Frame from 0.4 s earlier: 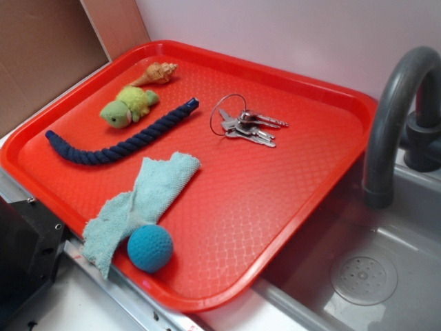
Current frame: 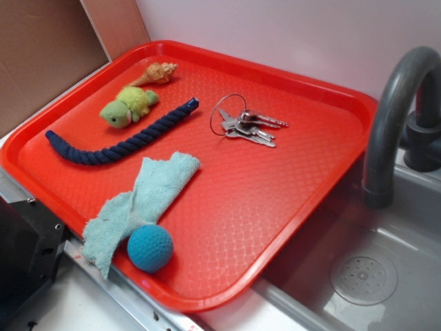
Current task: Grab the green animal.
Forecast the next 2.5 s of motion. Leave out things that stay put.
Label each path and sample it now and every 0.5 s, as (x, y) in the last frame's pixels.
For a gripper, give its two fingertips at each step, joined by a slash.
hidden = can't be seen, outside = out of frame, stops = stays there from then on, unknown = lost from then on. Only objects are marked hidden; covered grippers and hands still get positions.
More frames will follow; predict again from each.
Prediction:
robot's right gripper: outside outside/(24, 45) (38, 57)/(74, 72) (79, 81)/(115, 96) (111, 102)/(145, 118) (131, 109)/(157, 121)

